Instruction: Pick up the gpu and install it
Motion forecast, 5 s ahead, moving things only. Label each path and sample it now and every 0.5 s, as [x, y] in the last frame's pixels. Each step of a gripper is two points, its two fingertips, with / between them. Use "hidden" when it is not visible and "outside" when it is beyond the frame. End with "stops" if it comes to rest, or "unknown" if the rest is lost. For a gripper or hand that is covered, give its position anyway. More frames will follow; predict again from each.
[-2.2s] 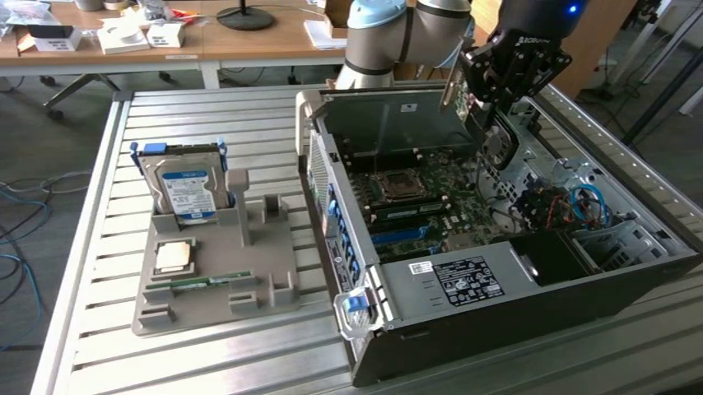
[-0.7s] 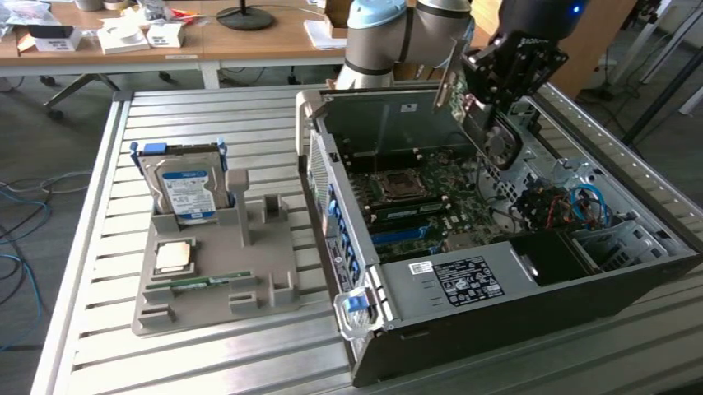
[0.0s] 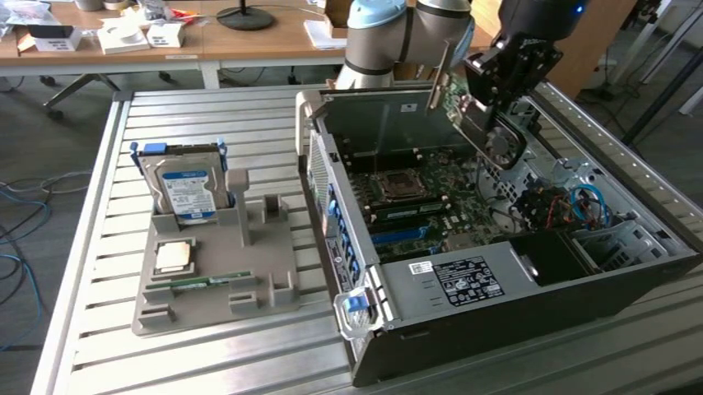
graphics card: [478, 120] [476, 120] [475, 120] [474, 120] [473, 120] [471, 120] [470, 121] [468, 122] stops

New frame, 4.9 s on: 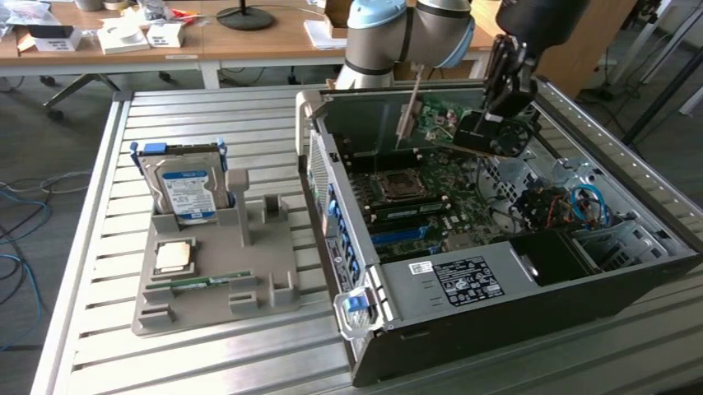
graphics card: [465, 125] [463, 127] [461, 128] [460, 130] [459, 132] [459, 134] [458, 136] [457, 138] [456, 140] [454, 143] [453, 145]
gripper: [482, 122]/[483, 130] [481, 123]/[483, 130] [481, 123]/[484, 131] [480, 124]/[484, 132] [479, 125]/[484, 133] [479, 125]/[484, 133] [478, 127]/[483, 135] [477, 129]/[482, 137] [475, 132]/[481, 140] [473, 135]/[479, 143] [471, 137]/[477, 145]

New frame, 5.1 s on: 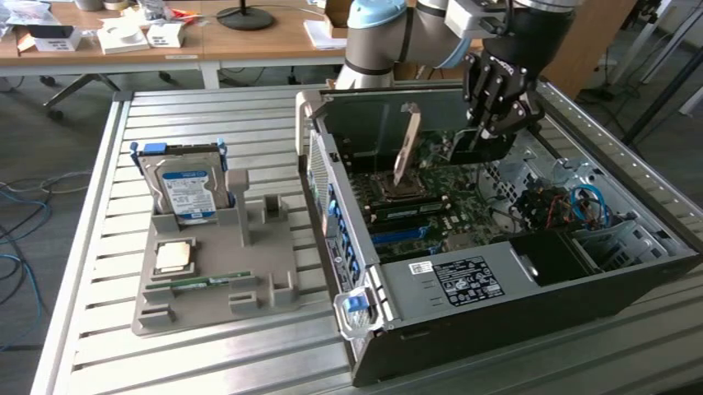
graphics card: [453, 146] [451, 149] [448, 151] [446, 153] [444, 156] [442, 159] [440, 161] [439, 163] [438, 165] stops
gripper: [471, 137]/[477, 145] [469, 140]/[475, 148] [466, 142]/[472, 150] [464, 143]/[470, 151] [461, 147]/[467, 155] [460, 149]/[466, 157] [459, 151]/[465, 159] [458, 153]/[463, 161] [456, 155]/[462, 163] stops

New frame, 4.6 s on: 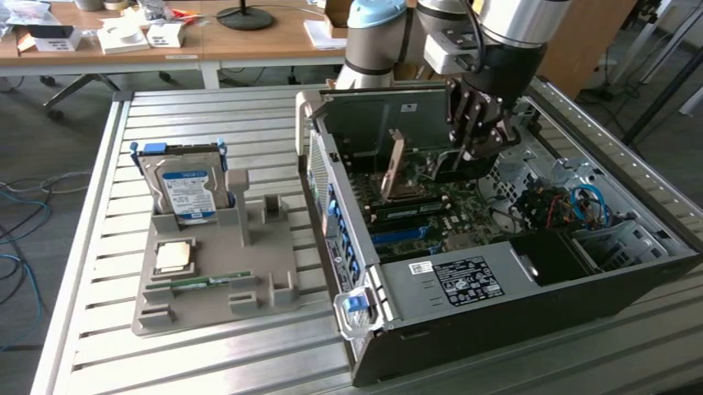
graphics card: [436, 168] [435, 170] [434, 172] [433, 173] [432, 175] [431, 177] [429, 178] [428, 179] [426, 182] [424, 186] [422, 188]
gripper: [455, 157]/[460, 165] [453, 159]/[459, 167] [452, 161]/[458, 169] [451, 162]/[457, 170] [450, 164]/[456, 172] [449, 165]/[455, 173] [448, 167]/[454, 175] [447, 168]/[453, 176] [446, 170]/[452, 178] [444, 173]/[449, 181] [441, 178]/[446, 186]

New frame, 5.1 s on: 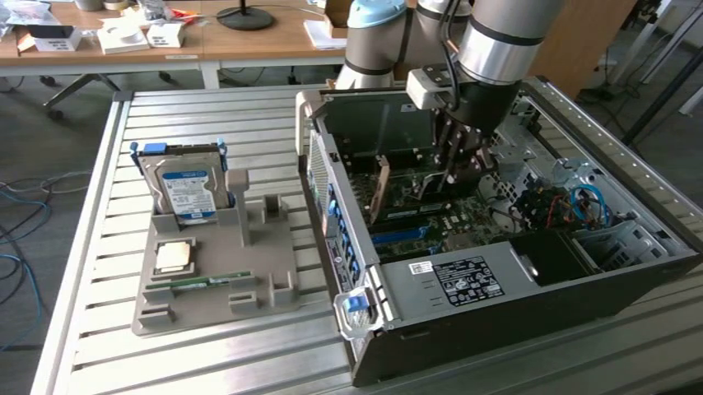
graphics card: [422, 189] [420, 191] [419, 193] [418, 194] [418, 195] [417, 197] [417, 197] stops
gripper: [440, 178]/[445, 186] [439, 180]/[444, 188] [438, 182]/[443, 190] [437, 183]/[442, 191] [436, 184]/[441, 192] [435, 186]/[440, 194] [435, 186]/[440, 194] stops

